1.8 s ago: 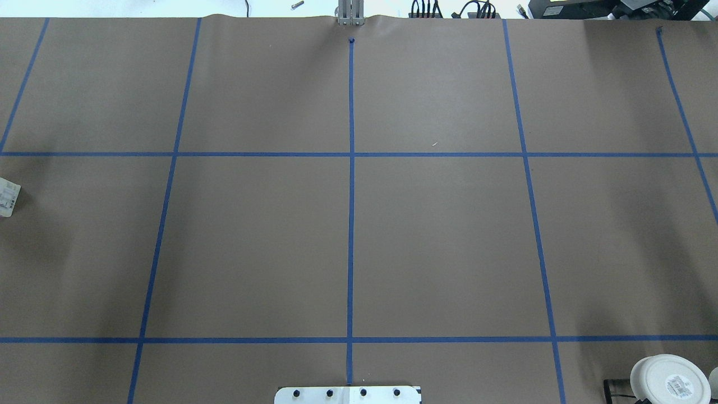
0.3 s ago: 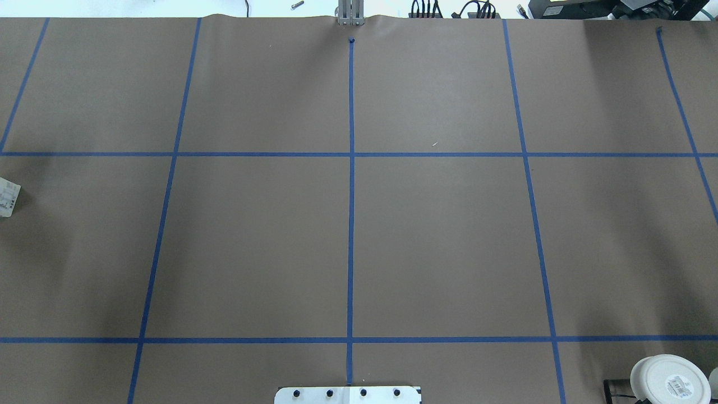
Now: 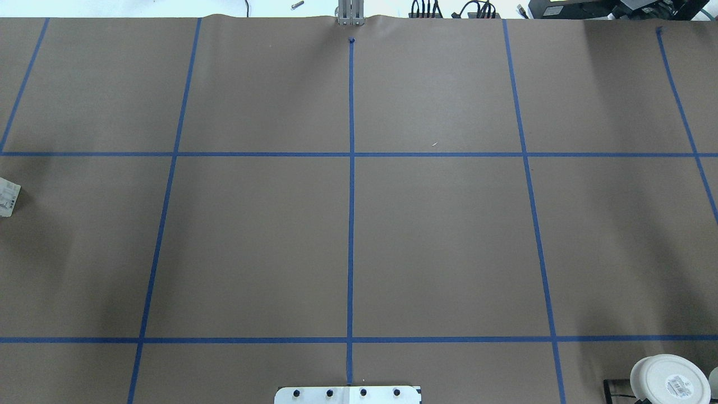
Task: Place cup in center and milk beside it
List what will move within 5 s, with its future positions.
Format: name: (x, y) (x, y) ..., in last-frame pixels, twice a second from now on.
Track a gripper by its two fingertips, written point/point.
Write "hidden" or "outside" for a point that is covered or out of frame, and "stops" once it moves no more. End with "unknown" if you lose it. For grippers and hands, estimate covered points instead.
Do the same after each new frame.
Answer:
white mug: hidden hidden hidden hidden hidden hidden (714, 158) (620, 139) (501, 131) (412, 171) hidden
robot's right gripper: outside outside outside outside outside outside outside (632, 119)/(633, 119) (490, 123)/(491, 123) (389, 161)/(391, 161) (335, 212)/(337, 212)

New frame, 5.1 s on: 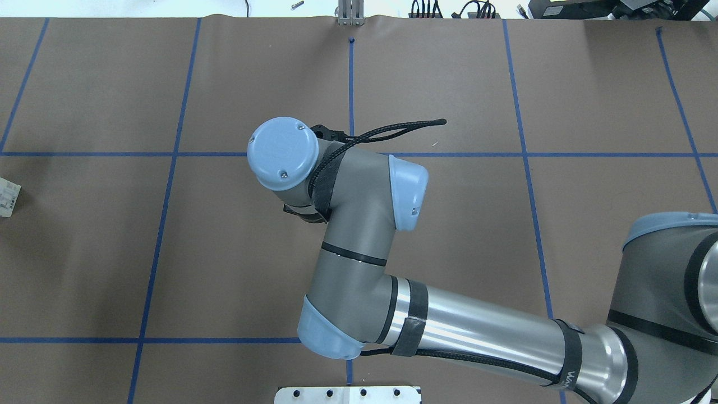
robot's right gripper: (328, 219)/(330, 219) (322, 229)/(324, 229) (318, 225)/(321, 225) (316, 213)/(333, 215) (309, 164)/(354, 166) (416, 80)/(464, 73) (592, 68)/(634, 52) outside outside stops

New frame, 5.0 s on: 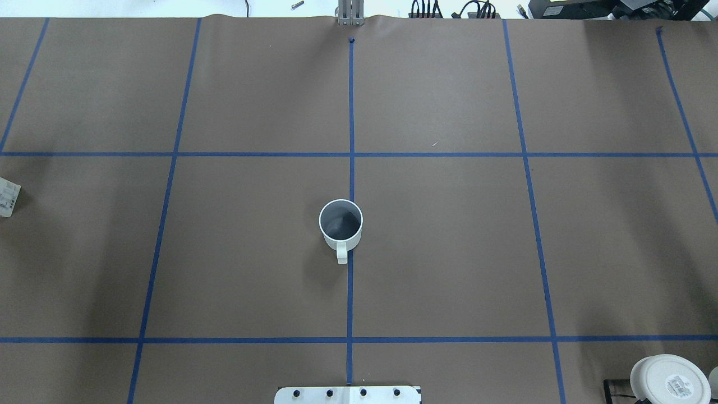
blue and white milk carton: (6, 196) (6, 196) (6, 196) (15, 173) (67, 150) (169, 156) (266, 200) (285, 210) stops
robot's left gripper: outside outside outside outside (21, 124)/(46, 119) (164, 140)/(190, 134) (244, 183)/(271, 178) (266, 200)/(292, 195) (262, 202)/(299, 196) (252, 190)/(304, 180) (189, 148)/(242, 141)

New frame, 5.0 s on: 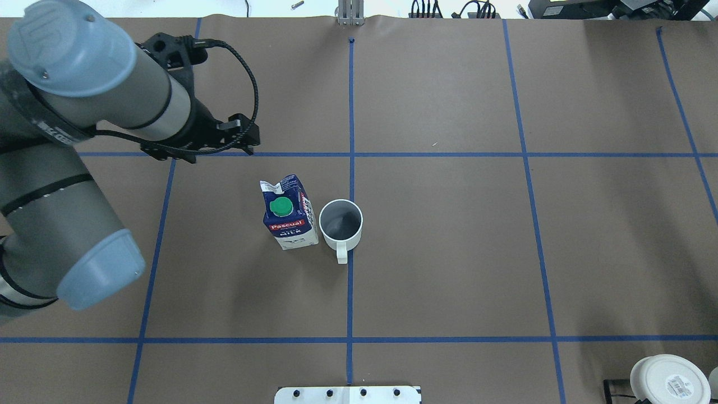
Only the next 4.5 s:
robot's left gripper: (195, 151)/(248, 143) (46, 108)/(99, 118) outside outside outside outside outside stops

